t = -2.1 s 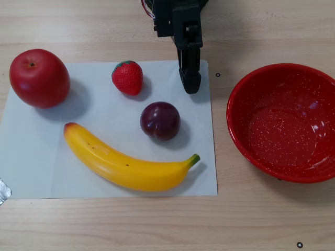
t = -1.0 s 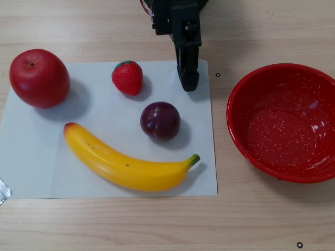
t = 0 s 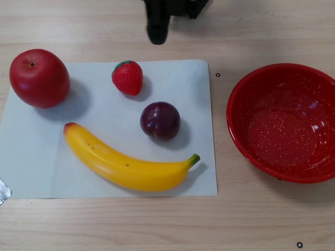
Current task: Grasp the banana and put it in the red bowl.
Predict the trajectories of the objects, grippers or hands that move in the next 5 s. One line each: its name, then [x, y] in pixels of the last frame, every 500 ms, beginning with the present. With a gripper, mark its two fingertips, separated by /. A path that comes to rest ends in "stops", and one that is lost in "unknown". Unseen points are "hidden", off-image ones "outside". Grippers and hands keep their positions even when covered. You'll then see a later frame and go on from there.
yellow banana: [128, 166] [128, 166] [128, 166] [128, 166] [128, 166] [128, 166] [129, 165] [130, 158] [129, 158] [128, 144] [127, 119]
black robot gripper: [158, 42]/[158, 39] [125, 65]/[127, 62] [103, 108]/[108, 103] [104, 148]/[111, 132] [114, 182]/[123, 148] [120, 192]/[127, 147] [117, 195]/[127, 146] [122, 191]/[133, 146] [120, 190]/[134, 146] [119, 174]/[135, 132] [117, 148]/[135, 108]

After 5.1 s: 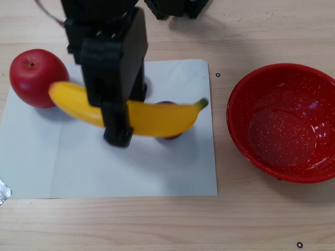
yellow banana: [127, 115] [162, 64] [224, 83] [286, 102] [292, 111] [291, 117] [291, 121] stops
black robot gripper: [117, 143]/[135, 103] [173, 93]/[174, 56] [246, 101]/[233, 70] [319, 110]/[292, 83] [326, 119]/[288, 92] [315, 113]/[286, 92] [290, 93]/[274, 81] [247, 62]/[240, 56] [221, 62]/[218, 58] [207, 84]/[205, 80] [199, 99]/[197, 94]

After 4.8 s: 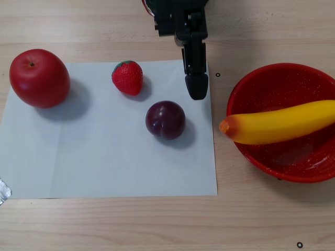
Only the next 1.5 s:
black robot gripper: [198, 97]/[196, 93] [197, 97]/[196, 93] [194, 93]/[192, 89] [193, 91]/[191, 87]

